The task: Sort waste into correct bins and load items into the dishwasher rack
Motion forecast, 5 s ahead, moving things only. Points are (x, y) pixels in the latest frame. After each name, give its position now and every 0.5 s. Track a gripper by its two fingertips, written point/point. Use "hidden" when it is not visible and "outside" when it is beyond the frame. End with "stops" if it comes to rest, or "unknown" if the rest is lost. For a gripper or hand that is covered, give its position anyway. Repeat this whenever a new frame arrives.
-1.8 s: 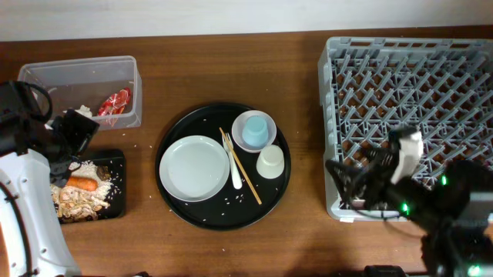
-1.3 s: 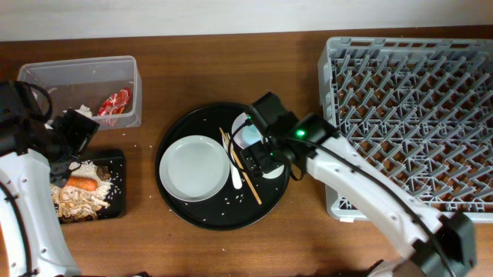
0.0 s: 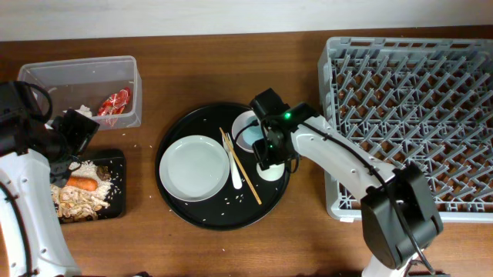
white cup: (270, 164) (351, 118) (440, 140) (438, 152) stops
pale grey plate: (194, 168) (194, 168) (194, 168) (194, 168) (194, 168) (194, 168) (194, 168) (195, 166) (196, 165) (298, 106) (428, 61)
light blue cup: (255, 130) (255, 130) (255, 130) (255, 130) (255, 130) (255, 130) (255, 130) (247, 124) (237, 117) (232, 115) (232, 115)
pale pink bowl: (253, 132) (253, 132) (253, 132) (253, 132) (253, 132) (253, 132) (253, 132) (246, 127) (236, 120) (231, 118) (231, 118)
wooden chopstick: (240, 166) (240, 166) (240, 166) (240, 166) (240, 166) (240, 166) (240, 166) (239, 161) (237, 156) stops
white plastic fork: (233, 161) (233, 161) (233, 161) (233, 161) (233, 161) hidden (233, 161) (230, 158) (228, 155) stops
robot's right gripper: (262, 162)/(281, 155) (352, 112)/(377, 113) (443, 118)/(474, 138) (287, 97)/(317, 91) (193, 171)/(226, 161) (212, 183)/(233, 183) (206, 194)/(226, 194) (213, 190)/(225, 190) (230, 179)/(230, 179) (337, 92)/(337, 92) (478, 67)/(478, 67)

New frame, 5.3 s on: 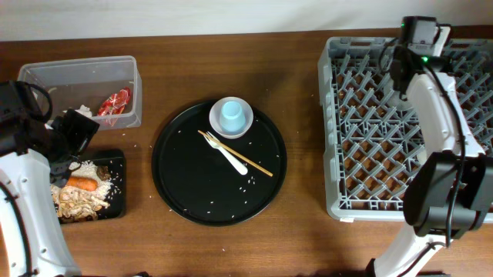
light blue cup: (232, 115) (231, 117) (231, 118) (240, 110) (287, 67) (481, 100) (486, 143) (476, 153) stops
pale pink bowl: (231, 118) (231, 118) (231, 118) (232, 118) (238, 119) (238, 119) (238, 119) (238, 119) (238, 119) (238, 119) (273, 121)
robot's right gripper: (431, 70)/(444, 71) (265, 67)/(302, 57) (211, 116)/(241, 102) (220, 114)/(239, 107) (281, 51)/(304, 49) outside outside (438, 69)/(466, 88) (229, 107)/(248, 99) (214, 133)/(224, 127) (224, 116)/(224, 116)

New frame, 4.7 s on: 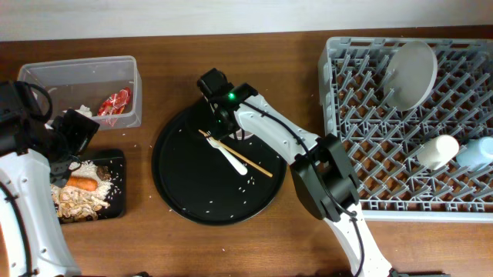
pale pink bowl: (238, 119) (303, 124) (364, 129) (367, 134) (381, 147) (386, 160) stops
wooden chopstick: (236, 153) (236, 152) (236, 152) (236, 152) (236, 152) (236, 152) (237, 150) (249, 131) (261, 111) (291, 94) (348, 97)
robot's right gripper: (221, 128)/(222, 128) (291, 76)/(291, 76) (358, 120)/(358, 120) (372, 123)/(372, 123) (406, 120)/(413, 130) (332, 93)/(362, 96) (238, 153)/(262, 140) (239, 158)/(262, 145) (251, 152)/(251, 152) (330, 84)/(330, 84) (344, 95)/(356, 95)

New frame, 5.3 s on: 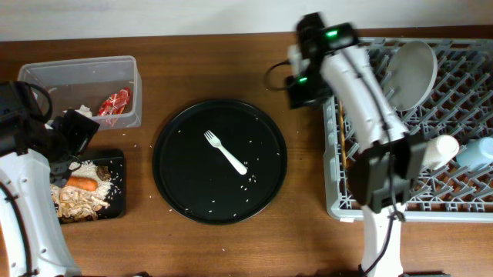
white plastic fork: (226, 152) (226, 152) (226, 152) (267, 100) (349, 90) hidden hidden hidden hidden hidden hidden
robot's right gripper: (289, 107)/(303, 104) (207, 154)/(226, 138) (215, 157)/(222, 152) (253, 102)/(253, 101) (352, 80)/(354, 80) (333, 87)/(353, 87) (327, 157)/(369, 160) (323, 160)/(364, 163) (336, 148)/(380, 146) (371, 182)/(422, 176) (345, 174)/(386, 164)

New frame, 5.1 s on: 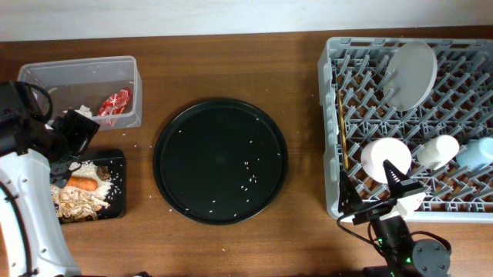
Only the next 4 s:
robot's left gripper: (72, 170)/(94, 131) (72, 170)/(94, 131) (72, 170)/(94, 131) (72, 170)/(94, 131) (88, 144)/(120, 116) (125, 162)/(164, 162) (128, 175)/(169, 175) (128, 175)/(169, 175) (124, 176)/(166, 175)
robot's right gripper: (343, 171)/(383, 161) (349, 162)/(389, 157) (351, 167)/(390, 166) stops

